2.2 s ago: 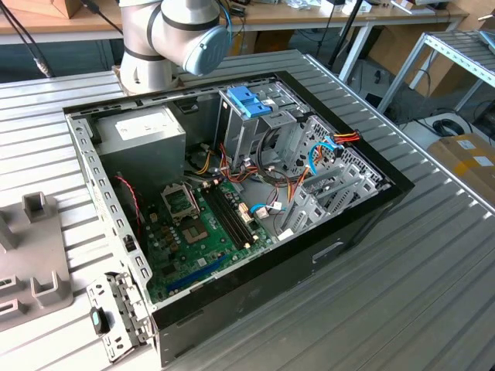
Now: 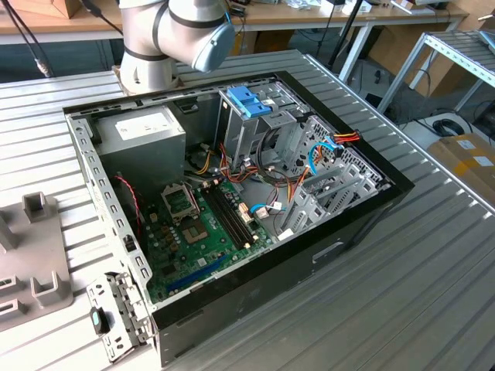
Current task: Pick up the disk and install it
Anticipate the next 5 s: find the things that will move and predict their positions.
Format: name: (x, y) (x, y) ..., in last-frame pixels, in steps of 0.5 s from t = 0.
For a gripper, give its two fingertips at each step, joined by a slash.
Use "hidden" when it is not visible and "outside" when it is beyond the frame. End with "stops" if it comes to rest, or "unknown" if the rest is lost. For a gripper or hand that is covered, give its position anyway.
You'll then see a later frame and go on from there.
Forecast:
hard disk in blue caddy: hidden hidden hidden (5, 72) (9, 84) (16, 100) (24, 100) (36, 100) (50, 100) (63, 99) (71, 99)
gripper: outside outside outside outside outside outside outside outside (20, 56)/(23, 75) (43, 56)/(46, 75) (66, 56)/(71, 74)

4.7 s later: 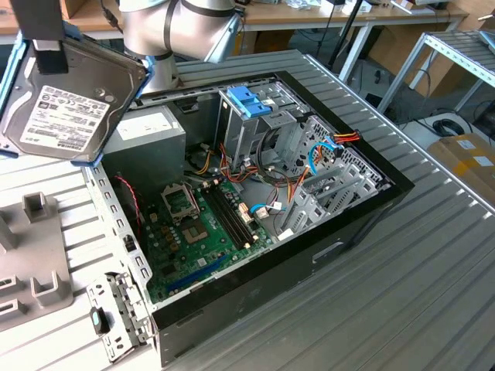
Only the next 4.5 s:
hard disk in blue caddy: (69, 99) (73, 99) (77, 99) (79, 99) (80, 100) (80, 101) (81, 102) (81, 103) (82, 104) (85, 106)
gripper: (57, 56)/(61, 74) (67, 56)/(72, 74) (67, 56)/(72, 74) (67, 57)/(72, 75) (68, 59)/(72, 76) (68, 60)/(73, 78) (68, 62)/(73, 79) (68, 63)/(73, 80) (68, 63)/(73, 81) (68, 70)/(72, 87)

